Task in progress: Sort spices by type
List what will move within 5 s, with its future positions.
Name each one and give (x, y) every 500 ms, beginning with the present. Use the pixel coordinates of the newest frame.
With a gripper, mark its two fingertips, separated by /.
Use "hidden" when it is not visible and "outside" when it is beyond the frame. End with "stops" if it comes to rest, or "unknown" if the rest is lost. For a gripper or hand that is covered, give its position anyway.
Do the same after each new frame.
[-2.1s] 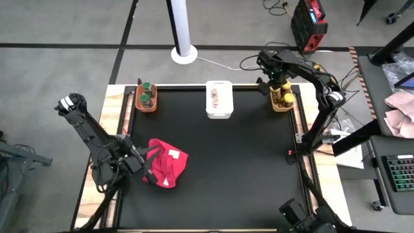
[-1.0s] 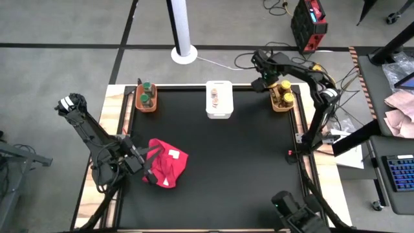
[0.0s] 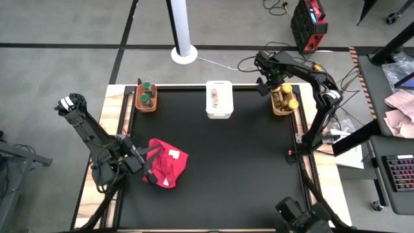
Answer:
left gripper: (160, 145)/(162, 148) (160, 145)/(162, 148) (160, 145)/(162, 148) (160, 145)/(162, 148) (160, 145)/(162, 148) (163, 148)/(164, 151) (177, 155)/(177, 158) (203, 137)/(203, 139) (224, 109)/(224, 111) (239, 93)/(239, 95) (248, 84)/(248, 86)
right gripper: (272, 93)/(281, 87) (272, 92)/(281, 86) (272, 91)/(281, 85) (272, 90)/(281, 85) (275, 93)/(284, 88) (274, 96)/(283, 91) (275, 103)/(283, 99) (274, 114)/(279, 108) (271, 118)/(275, 113) (269, 127)/(272, 122) (267, 139)/(269, 134)

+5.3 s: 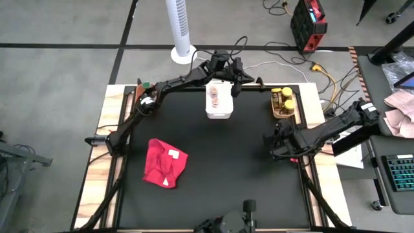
left gripper: (254, 79)/(254, 81) (247, 70)/(246, 72) (237, 60)/(237, 62) (221, 54)/(221, 56) (210, 50)/(210, 52) stops
right gripper: (266, 146)/(267, 141) (269, 117)/(274, 112) (272, 92)/(281, 87) (272, 88)/(281, 84) (272, 87)/(281, 83) (272, 89)/(281, 85) stops

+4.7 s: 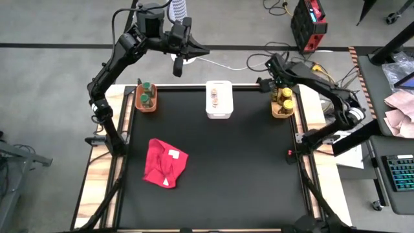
left gripper: (210, 50)/(210, 52) (210, 50)/(210, 52) (210, 50)/(210, 52) (210, 50)/(210, 52) (210, 50)/(210, 52) (210, 50)/(210, 52) (210, 50)/(210, 52) (210, 50)/(210, 52) (210, 50)/(210, 52) (208, 60)/(208, 62) (204, 84)/(203, 87)
right gripper: (272, 89)/(281, 85) (272, 94)/(281, 90) (270, 98)/(278, 93) (269, 100)/(278, 95) (270, 99)/(279, 95) (270, 98)/(278, 93) (270, 97)/(278, 93) (271, 98)/(279, 93) (271, 99)/(279, 94) (269, 103)/(276, 99) (263, 113)/(267, 109)

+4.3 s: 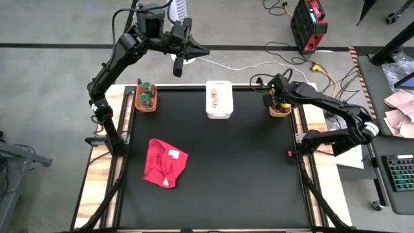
left gripper: (210, 50)/(210, 52) (206, 75)/(205, 77) (201, 99)/(200, 101) (194, 127)/(193, 129) (186, 132)/(186, 134) (170, 121)/(170, 123) (164, 133)/(164, 135) (165, 145)/(165, 147) (167, 148)/(166, 150) stops
right gripper: (272, 99)/(279, 95) (266, 109)/(271, 105) (260, 119)/(262, 116) (252, 130)/(253, 128) (248, 139)/(248, 137) (260, 139)/(260, 137) (277, 146)/(276, 144) (282, 152)/(281, 150) stops

